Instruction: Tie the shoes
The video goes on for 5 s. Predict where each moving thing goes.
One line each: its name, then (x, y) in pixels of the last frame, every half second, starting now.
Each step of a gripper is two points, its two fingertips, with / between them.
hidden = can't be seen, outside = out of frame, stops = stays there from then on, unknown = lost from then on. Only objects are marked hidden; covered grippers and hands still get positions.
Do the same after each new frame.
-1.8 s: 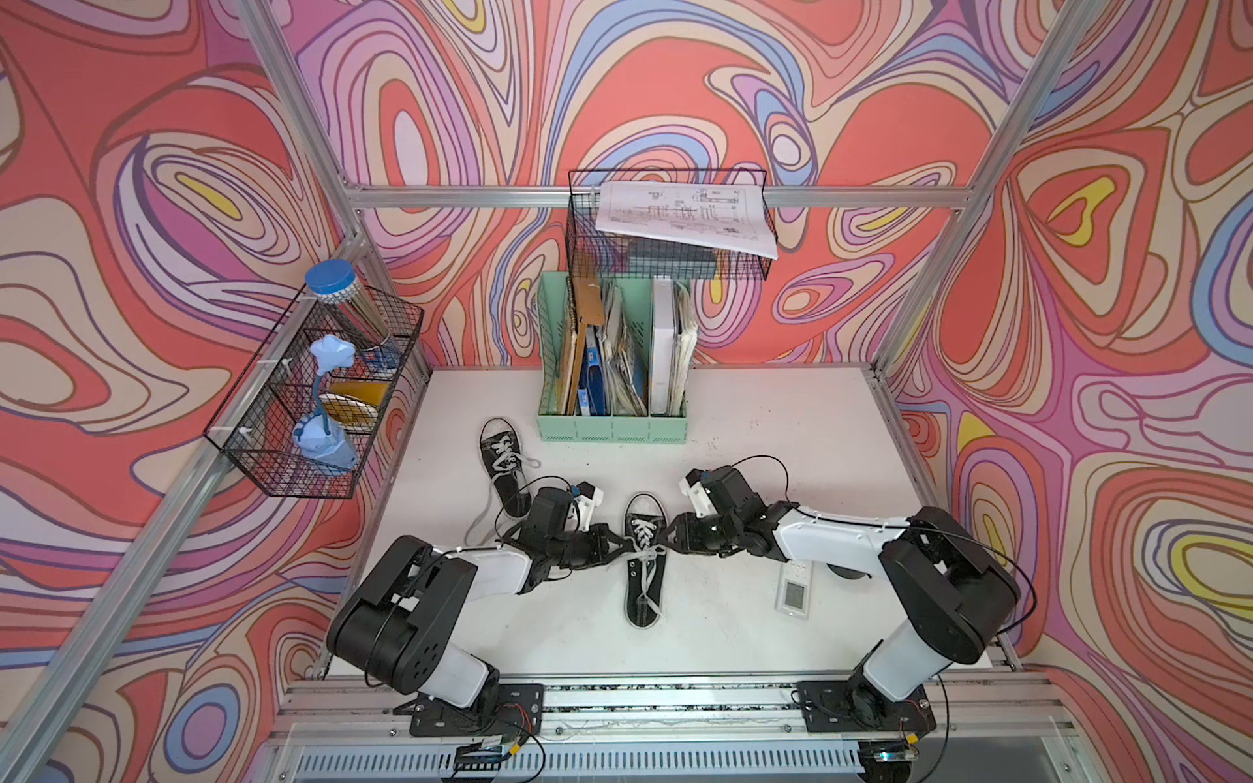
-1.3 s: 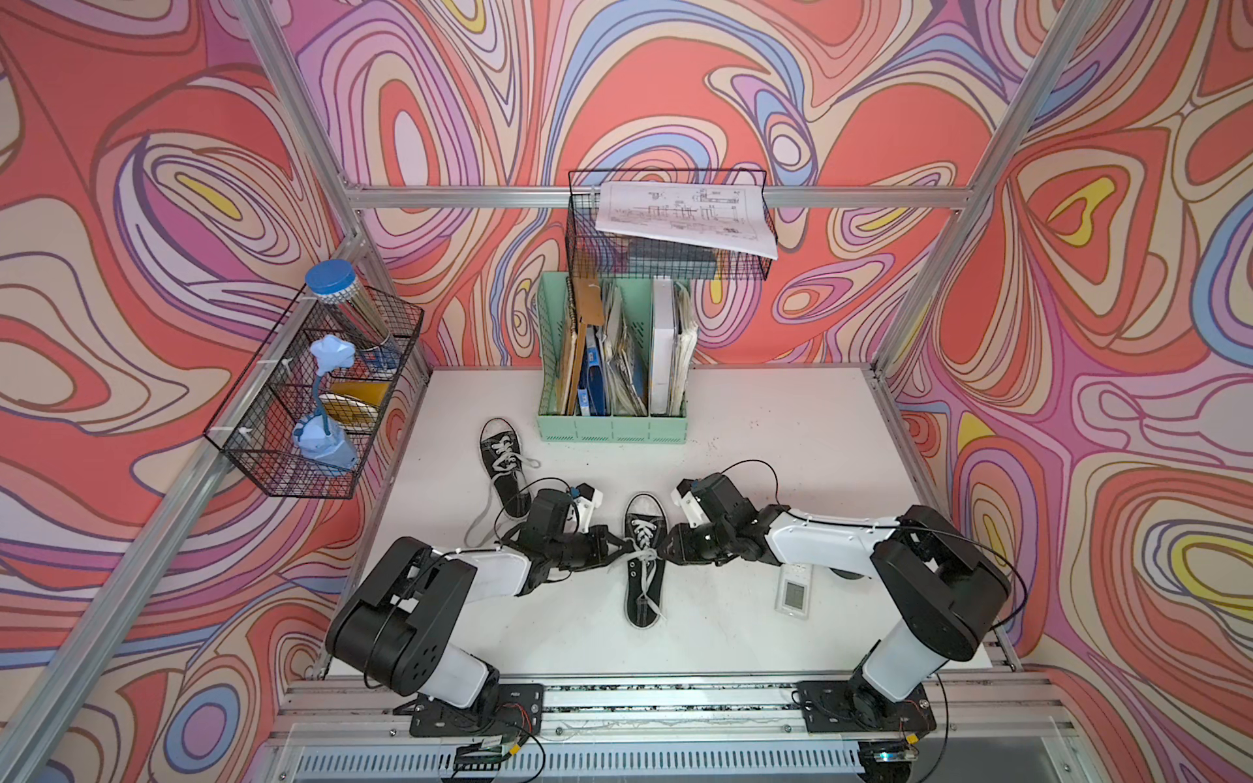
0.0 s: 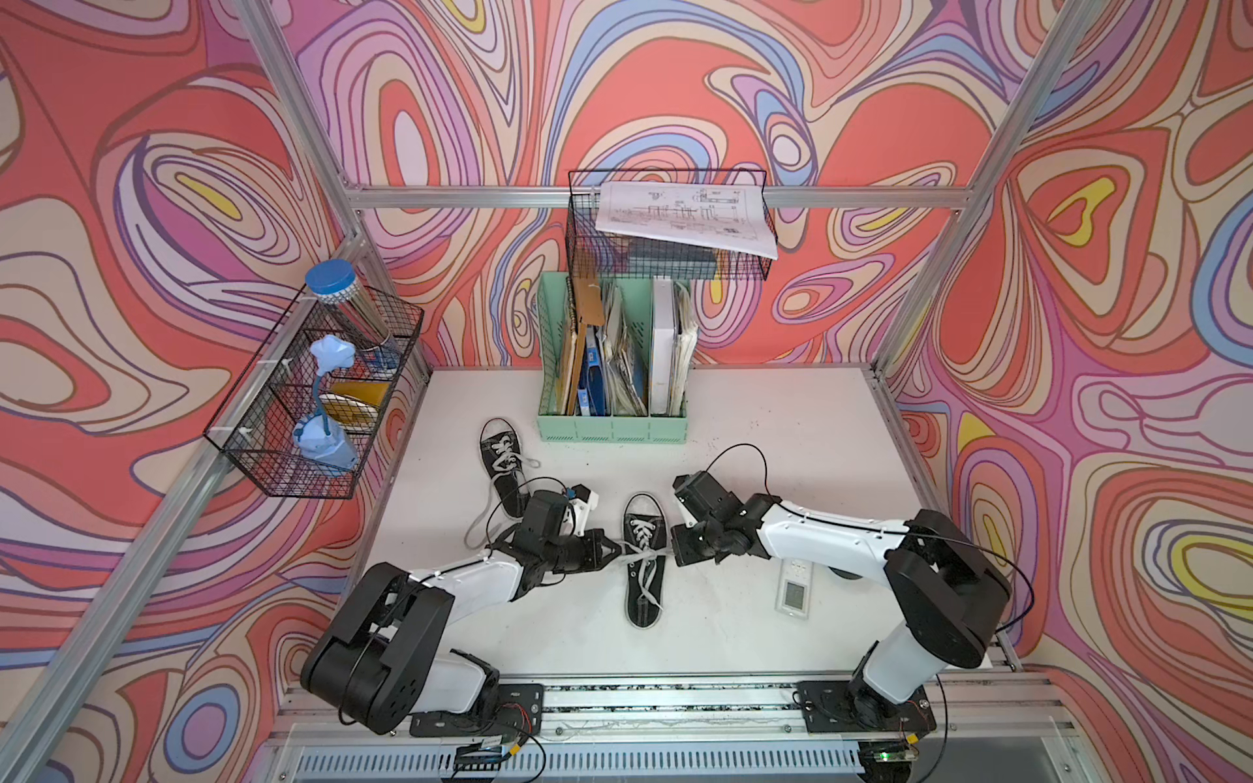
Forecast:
black sneaker with white laces: (644, 558) (644, 558) (644, 558) (644, 557) (643, 556) (642, 554) (642, 554) (642, 554) (642, 554) (662, 539) (685, 522)
robot's left gripper: (619, 551)/(620, 551) (612, 559)/(613, 559) (606, 558)/(607, 558) (602, 555)/(604, 555) (598, 555)/(599, 555) (596, 553)/(597, 553) (596, 551)/(608, 549) (569, 539)/(602, 535) (566, 539)/(601, 537) stops
robot's right gripper: (676, 549)/(679, 548) (680, 553)/(683, 552) (685, 549)/(688, 548) (691, 544)/(694, 543) (692, 542)/(694, 542) (691, 539)/(693, 538) (674, 526)/(693, 521) (651, 537)/(673, 528) (673, 511)/(697, 502) (636, 562)/(654, 553) (672, 534)/(676, 533)

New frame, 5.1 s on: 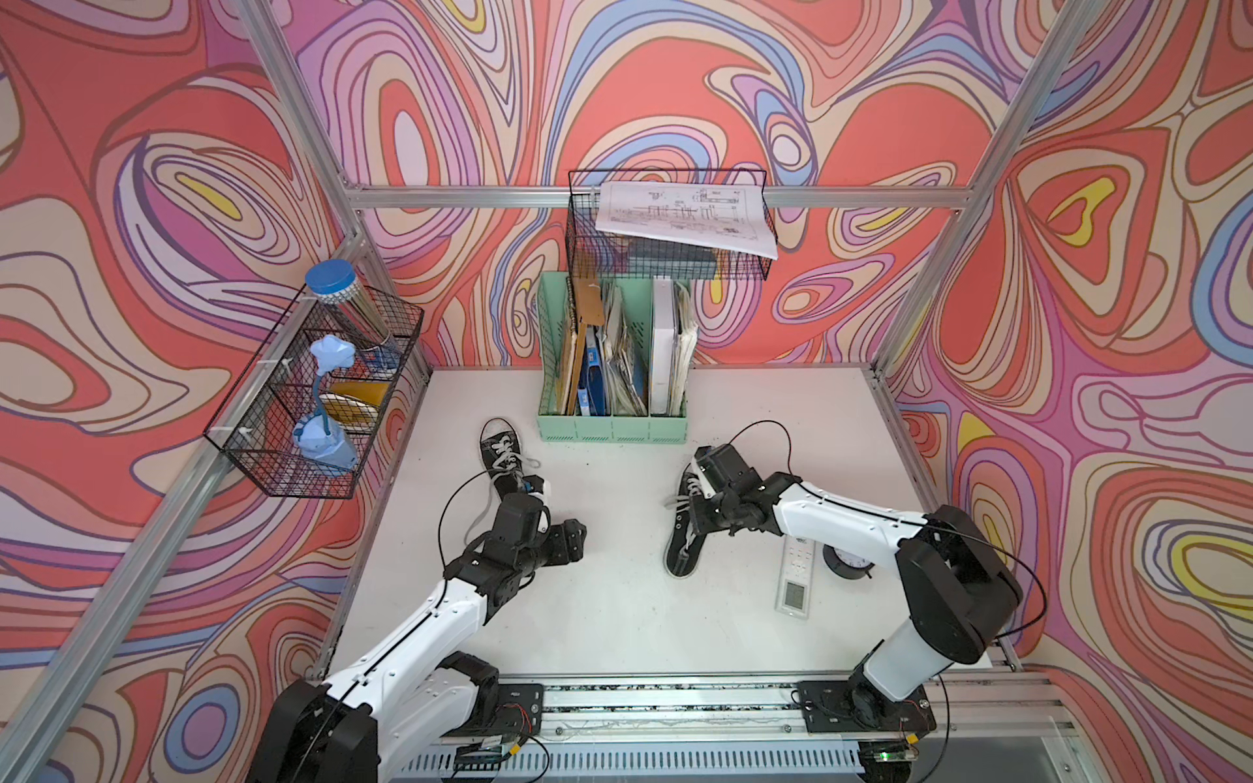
black sneaker with white laces: (689, 519) (704, 493) (703, 476) stops
black sneaker with white laces: (505, 466) (506, 467) (507, 468) (513, 477) (539, 499) (621, 558) (609, 538) (594, 548) (592, 552) (595, 552) (634, 556)
robot's left gripper: (549, 534)/(584, 530) (494, 504)/(523, 488) (491, 477)/(517, 464) (505, 466)/(519, 460) (544, 498)/(547, 497) (624, 552)/(626, 552) (603, 527)/(606, 527) (591, 542)/(594, 541) (588, 549)/(591, 548) (595, 549)/(598, 548) (639, 552)/(645, 552)
robot's right gripper: (692, 518)/(696, 517) (705, 477)/(710, 477) (696, 475)/(715, 472) (693, 479)/(711, 476) (697, 476)/(724, 472) (699, 489)/(726, 486) (663, 532)/(685, 527) (628, 527)/(649, 525) (620, 529)/(636, 526) (641, 528)/(644, 528) (688, 480)/(690, 480)

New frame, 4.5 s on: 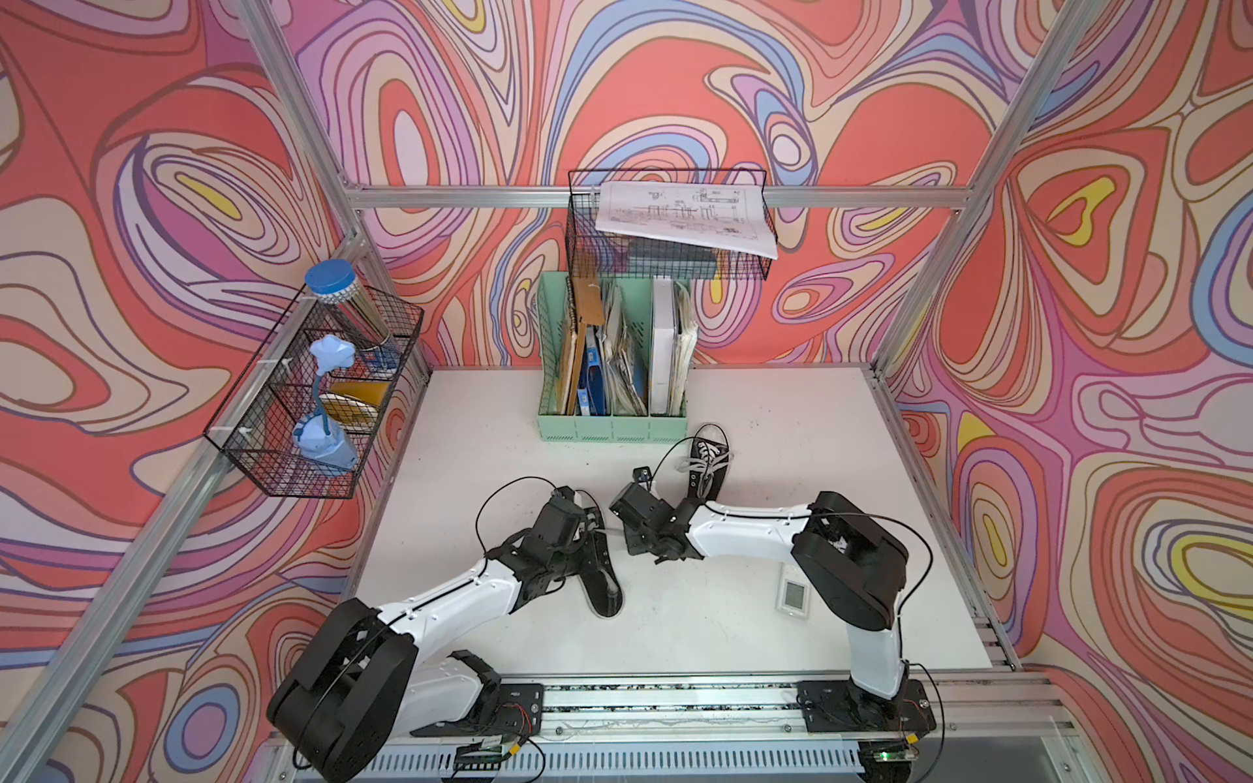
black sneaker with white laces: (595, 552) (634, 556) stops
robot's left gripper: (595, 549)/(598, 548) (639, 552)/(645, 552) (605, 535)/(640, 537) (554, 570)/(586, 566) (563, 550)/(587, 548) (571, 542)/(572, 542) (557, 507)/(558, 507) (561, 530)/(563, 530) stops
robot's right gripper: (642, 528)/(644, 528) (688, 480)/(690, 480) (688, 485)/(690, 485) (680, 486)/(682, 486) (676, 492)/(679, 492) (683, 473)/(685, 472) (676, 445)/(679, 445) (653, 476)/(662, 474) (670, 506)/(685, 503) (669, 504)/(686, 502) (675, 485)/(678, 484)

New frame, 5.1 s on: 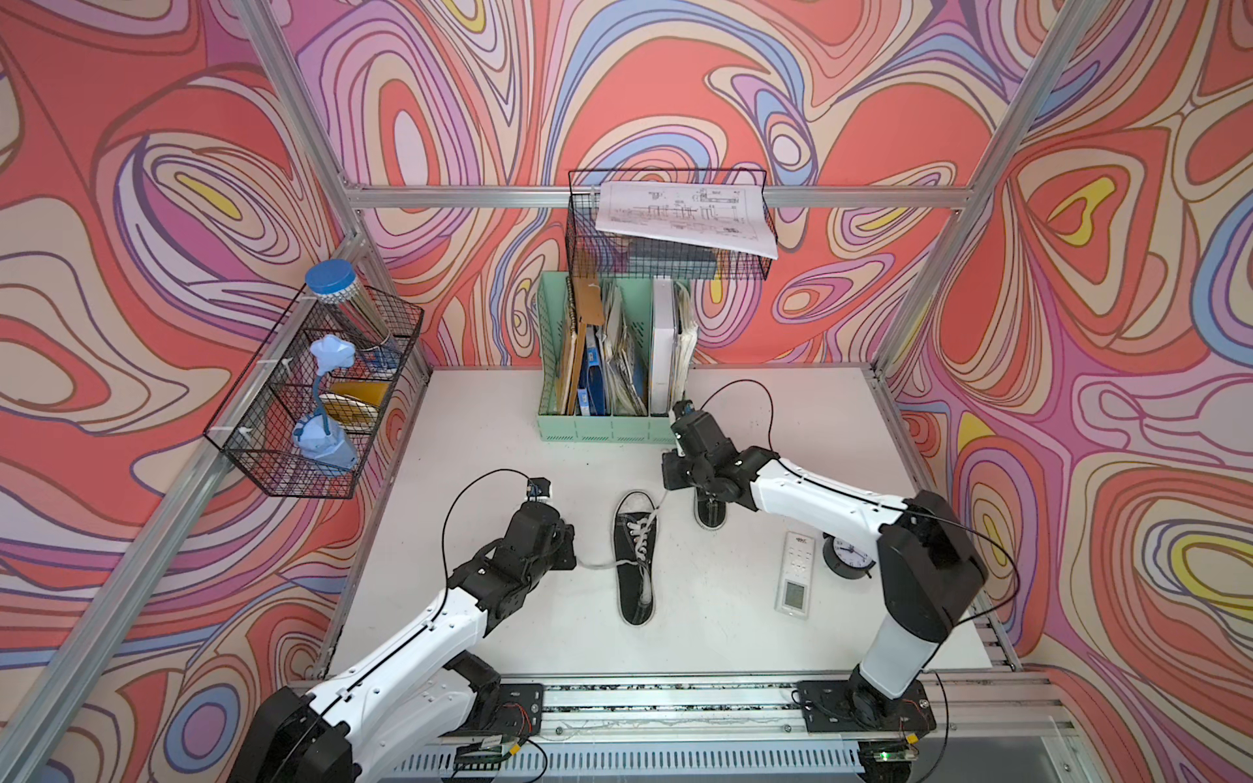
robot's left gripper: (564, 530)/(564, 530) (562, 529)/(563, 529) (569, 534)/(570, 534) (596, 535)/(597, 535) (617, 524)/(619, 525) (605, 519)/(629, 530) (579, 527)/(610, 539) (574, 561)/(604, 572) (580, 555)/(609, 567) (586, 550)/(615, 564) (603, 546)/(621, 558)
robot's right gripper: (670, 464)/(672, 463) (605, 486)/(607, 486) (585, 518)/(599, 516) (618, 480)/(633, 479) (633, 494)/(649, 493) (643, 493)/(659, 491) stops

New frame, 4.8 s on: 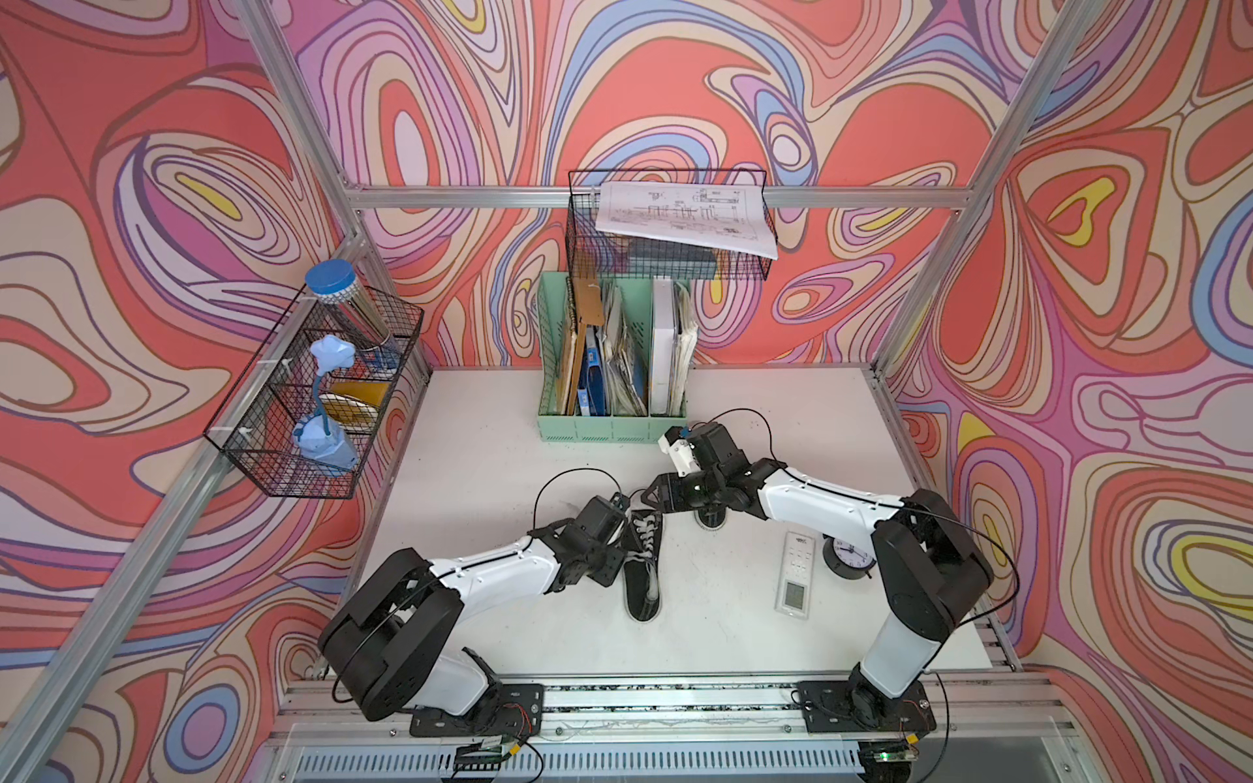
robot's left gripper: (596, 547)/(619, 560) (613, 548)/(620, 553) (621, 546)/(622, 547) (630, 549)/(631, 549) (632, 553)/(633, 554) (635, 557)/(636, 557) (637, 556)/(637, 557) (637, 553)/(638, 554) (627, 542)/(628, 543) (629, 538)/(632, 539) (608, 538)/(638, 543)
robot's right gripper: (643, 498)/(659, 497) (643, 498)/(659, 497) (659, 499)/(673, 495) (652, 553)/(658, 545) (637, 568)/(638, 566) (634, 554)/(636, 552) (621, 555)/(630, 542) (621, 545)/(627, 536) (639, 544)/(641, 542) (652, 531)/(654, 529) (674, 537)/(676, 535)

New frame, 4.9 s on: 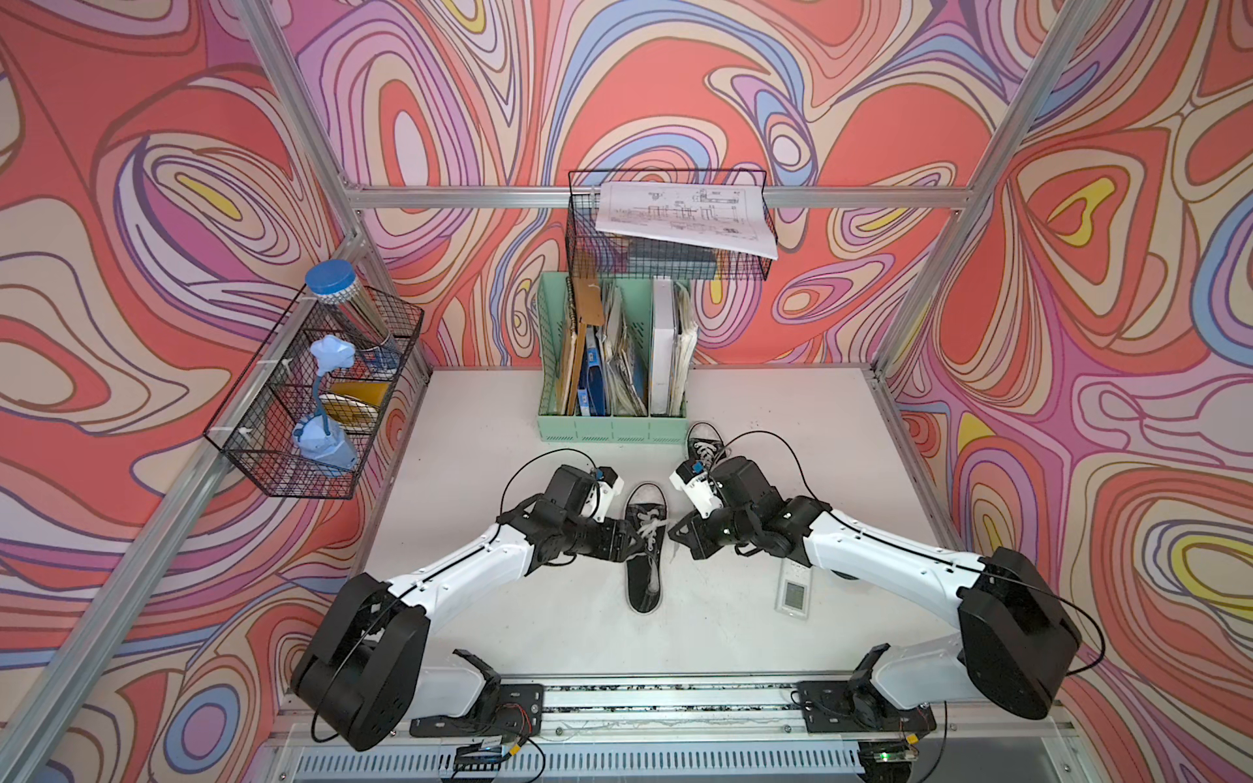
robot's left gripper: (617, 538)/(641, 542) (574, 545)/(605, 544) (573, 552)/(607, 553) (578, 541)/(608, 542) (598, 529)/(609, 530) (595, 529)/(609, 530) (592, 525)/(615, 526) (599, 520)/(600, 520) (548, 475)/(549, 475) (513, 509)/(514, 509) (529, 510)/(530, 509)
robot's right gripper: (671, 534)/(673, 533) (676, 540)/(678, 540) (674, 543)/(676, 542) (674, 545)/(676, 544) (674, 545)/(676, 544) (674, 545)/(676, 544) (674, 545)/(676, 544) (679, 544)/(681, 543) (715, 521)/(717, 521) (758, 537)/(761, 537) (733, 545)/(736, 545)

